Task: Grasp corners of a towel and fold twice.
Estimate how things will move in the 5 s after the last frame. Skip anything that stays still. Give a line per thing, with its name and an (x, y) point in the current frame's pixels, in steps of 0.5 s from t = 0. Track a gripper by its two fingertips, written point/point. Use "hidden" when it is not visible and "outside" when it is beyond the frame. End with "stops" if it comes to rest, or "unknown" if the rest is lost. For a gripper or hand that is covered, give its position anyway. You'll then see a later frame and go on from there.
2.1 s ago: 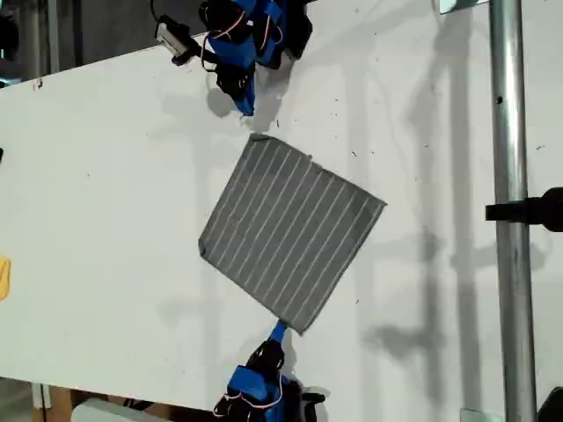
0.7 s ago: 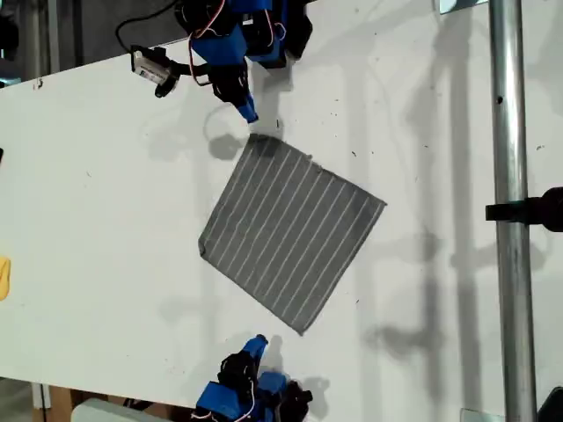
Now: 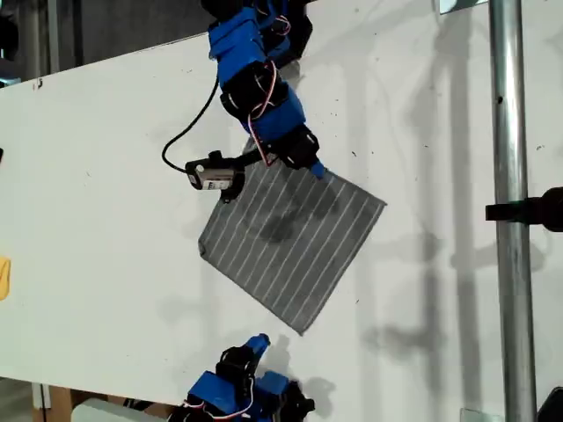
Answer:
gray striped towel: (289, 229) (289, 229) (289, 230) (289, 231) (289, 216) (288, 205) stops
robot's left gripper: (264, 337)/(264, 337) (267, 335)/(267, 335) (270, 336)/(270, 336) (273, 342)/(273, 342) (274, 339)/(274, 339) (274, 338)/(274, 338) (275, 336)/(275, 336) (277, 332)/(278, 329) (280, 328)/(295, 311) (285, 322)/(299, 304) (286, 323)/(300, 304)
robot's right gripper: (317, 176)/(317, 176) (332, 199)/(330, 196) (357, 216)/(357, 216) (362, 219)/(362, 218) (357, 171)/(357, 171) (346, 152)/(346, 151) (344, 155)/(344, 154) (298, 127)/(291, 117) (311, 116)/(283, 90) (328, 126)/(300, 101) (336, 135)/(320, 121)

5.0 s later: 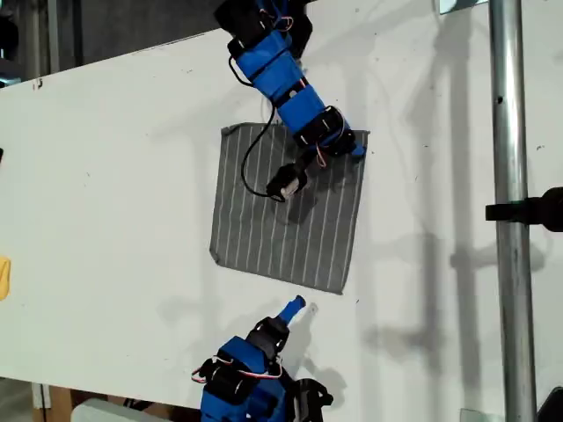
gray striped towel: (288, 203) (285, 202) (284, 202) (282, 202) (281, 201) (290, 204) (296, 207) (288, 198) (283, 197) (278, 196) (276, 195)
robot's left gripper: (286, 323)/(300, 304) (288, 319)/(302, 300) (310, 293)/(326, 274) (324, 288)/(341, 267) (329, 281)/(330, 279) (327, 293)/(327, 292) (299, 287)/(300, 286) (246, 260)/(247, 260) (226, 257)/(226, 257) (255, 260)/(255, 260) (265, 265)/(270, 258)
robot's right gripper: (336, 135)/(320, 121) (336, 143)/(336, 142) (336, 143)/(336, 143) (336, 144)/(336, 143) (335, 146)/(335, 146) (360, 163)/(360, 163) (323, 149)/(322, 149) (276, 117)/(276, 117) (248, 114)/(248, 114) (287, 121)/(287, 121) (297, 127)/(296, 125)

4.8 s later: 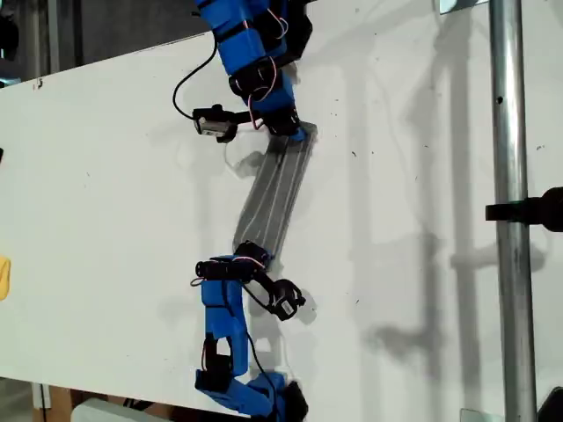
gray striped towel: (275, 195) (277, 195) (278, 194) (278, 194) (278, 194) (276, 195) (271, 198) (268, 204) (267, 194) (276, 175) (274, 197)
robot's left gripper: (266, 262)/(266, 262) (252, 273)/(264, 256) (245, 322)/(246, 319) (279, 335)/(279, 335) (287, 329)/(287, 329) (292, 332)/(292, 332) (295, 334)/(295, 334) stops
robot's right gripper: (298, 129)/(298, 129) (287, 106)/(283, 80) (292, 85)/(296, 51) (292, 86)/(300, 49) (306, 108)/(318, 71) (297, 129)/(307, 98) (277, 129)/(283, 109) (271, 139)/(275, 118) (268, 135)/(268, 134) (258, 156)/(258, 155) (256, 211)/(256, 207)

